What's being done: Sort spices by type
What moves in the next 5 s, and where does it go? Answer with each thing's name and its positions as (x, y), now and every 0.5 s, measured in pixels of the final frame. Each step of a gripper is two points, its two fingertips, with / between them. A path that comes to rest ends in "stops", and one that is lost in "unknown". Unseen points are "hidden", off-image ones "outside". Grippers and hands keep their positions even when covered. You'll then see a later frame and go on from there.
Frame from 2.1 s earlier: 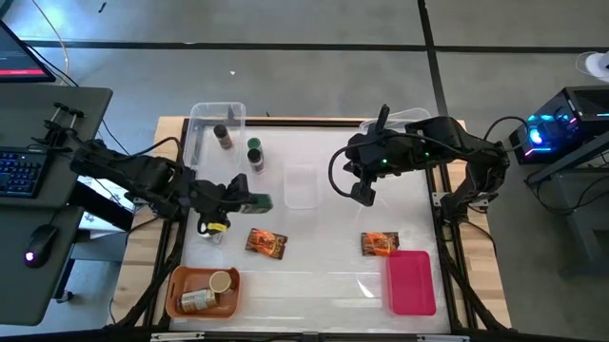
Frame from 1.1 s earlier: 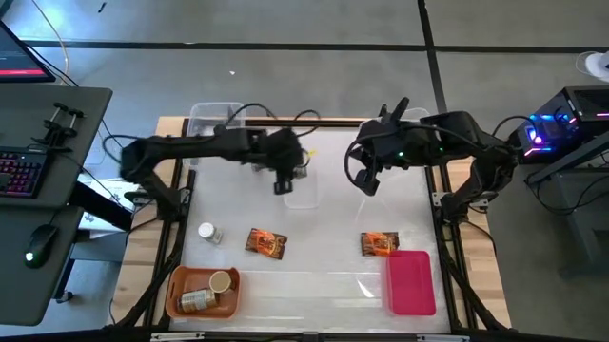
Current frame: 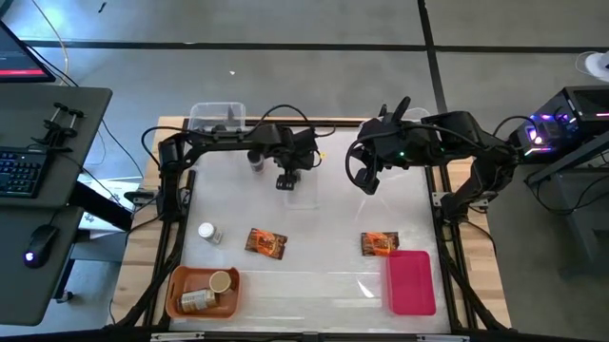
white-capped spice bottle: (210, 233) (210, 233) (210, 233) (210, 233) (210, 233) (210, 233) hidden hidden hidden (278, 196) (333, 164)
robot's left gripper: (296, 160)/(293, 178) (302, 140)/(304, 161) (259, 180)/(264, 199) (220, 204)/(226, 221) (194, 214)/(205, 229) (192, 223)/(206, 234) (199, 223)/(215, 233) (203, 231)/(219, 238) (213, 231)/(221, 237) (274, 189)/(278, 198) (333, 163)/(334, 174)
robot's right gripper: (351, 154)/(351, 154) (351, 155)/(351, 155) (352, 156)/(352, 156) (350, 156)/(350, 156) (349, 156)/(349, 156) (349, 152)/(349, 152) (349, 152)/(349, 152) (349, 152)/(349, 152) (349, 152)/(349, 152) (327, 137)/(327, 137) (358, 106)/(358, 106)

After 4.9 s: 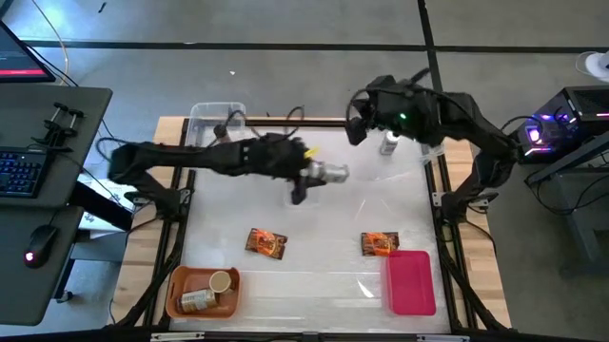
white-capped spice bottle: (329, 173) (348, 129) (346, 117) (344, 114) (341, 112) (339, 113) (339, 115) (348, 110) (368, 95) (384, 93) (385, 123)
robot's left gripper: (323, 170)/(325, 180) (342, 127)/(346, 137) (339, 105)/(341, 116) (339, 108)/(339, 120) (335, 103)/(336, 115) (338, 110)/(337, 122) (338, 113)/(337, 125) (331, 101)/(333, 123) (301, 104)/(307, 124) (282, 108)/(292, 124) (273, 96)/(284, 111)
robot's right gripper: (352, 102)/(352, 102) (363, 85)/(364, 84) (351, 104)/(353, 89) (344, 115)/(345, 99) (345, 119)/(347, 100) (342, 127)/(341, 107) (338, 126)/(338, 112) (344, 121)/(344, 108) (364, 110)/(368, 99) (380, 104)/(388, 95) (384, 118)/(394, 117)

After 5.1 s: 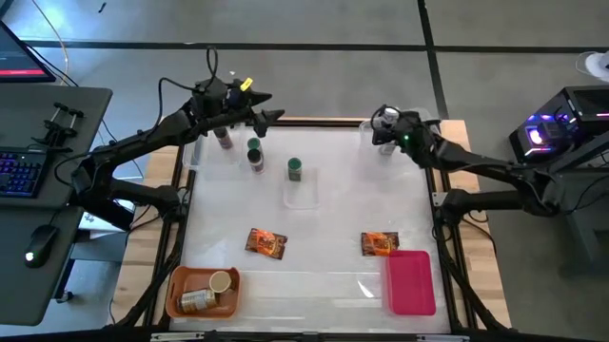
white-capped spice bottle: (385, 129) (380, 147) (378, 154) stops
robot's left gripper: (272, 96)/(284, 110) (272, 94)/(284, 109) (272, 94)/(284, 109) (271, 103)/(277, 121) (272, 141)/(273, 159) (271, 174)/(269, 190) (263, 180)/(264, 197) (253, 144)/(258, 166) (255, 137)/(260, 158) (255, 149)/(255, 149) (254, 147)/(254, 147)
robot's right gripper: (382, 122)/(393, 121) (380, 128)/(392, 127) (375, 131)/(390, 131) (365, 101)/(378, 96) (344, 120)/(353, 112) (339, 123)/(347, 116) (332, 144)/(338, 137) (331, 153)/(335, 144) stops

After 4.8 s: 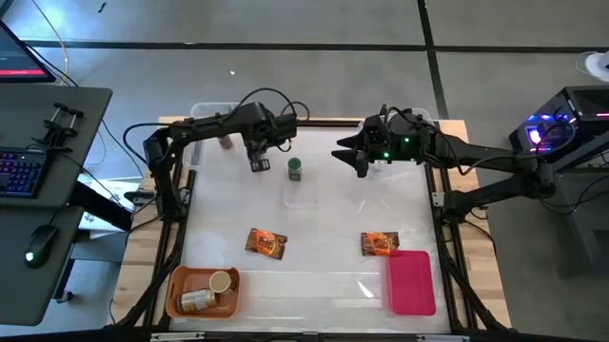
black-capped spice bottle with purple label: hidden (256, 161) hidden hidden hidden hidden (264, 191) stops
robot's left gripper: (253, 147)/(253, 147) (254, 146)/(254, 146) (255, 148)/(255, 148) (251, 154)/(251, 154) (258, 171)/(258, 171) (262, 180)/(262, 180) (259, 171)/(259, 174) (262, 169)/(261, 184) (266, 172)/(265, 189) (265, 179)/(263, 196) (265, 179)/(263, 196)

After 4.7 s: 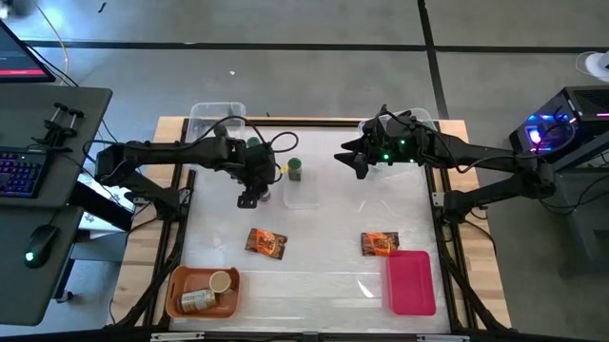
black-capped spice bottle with purple label: (264, 191) (264, 191) (264, 191) (266, 167) hidden (216, 147) (217, 150) (218, 154) stops
robot's left gripper: (263, 178)/(261, 195) (266, 182)/(264, 198) (266, 187)/(265, 196) (256, 136)/(259, 147) (199, 114)/(207, 121) (213, 137)/(221, 142) (214, 136)/(226, 145) (212, 105)/(226, 114) (243, 121)/(252, 131) (254, 117)/(259, 130) (253, 133)/(258, 146)
robot's right gripper: (334, 156)/(340, 147) (334, 156)/(340, 147) (334, 156)/(340, 147) (334, 156)/(340, 147) (334, 156)/(340, 147) (334, 156)/(340, 147) (334, 156)/(340, 147) (334, 155)/(340, 146) (333, 128)/(339, 121) (319, 141)/(325, 135) (322, 144)/(325, 135)

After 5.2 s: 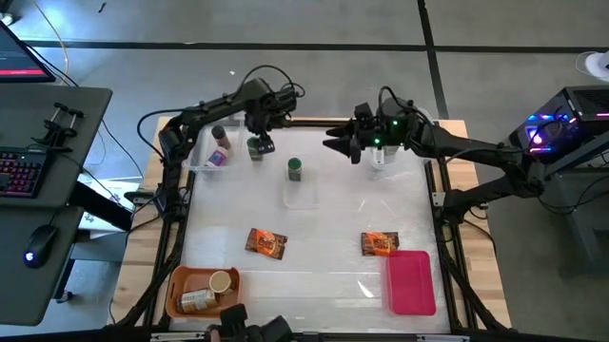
robot's left gripper: (253, 131)/(257, 144) (253, 135)/(257, 147) (253, 136)/(257, 148) (247, 140)/(251, 152) (248, 140)/(251, 149) (260, 122)/(264, 130) (279, 140)/(281, 150) (289, 171)/(289, 181) (292, 177)/(291, 187) (294, 177)/(292, 191) (289, 158)/(289, 174)
robot's right gripper: (323, 142)/(326, 133) (322, 143)/(325, 134) (323, 144)/(326, 136) (323, 146)/(326, 137) (323, 146)/(326, 137) (334, 134)/(336, 125) (347, 129)/(350, 120) stops

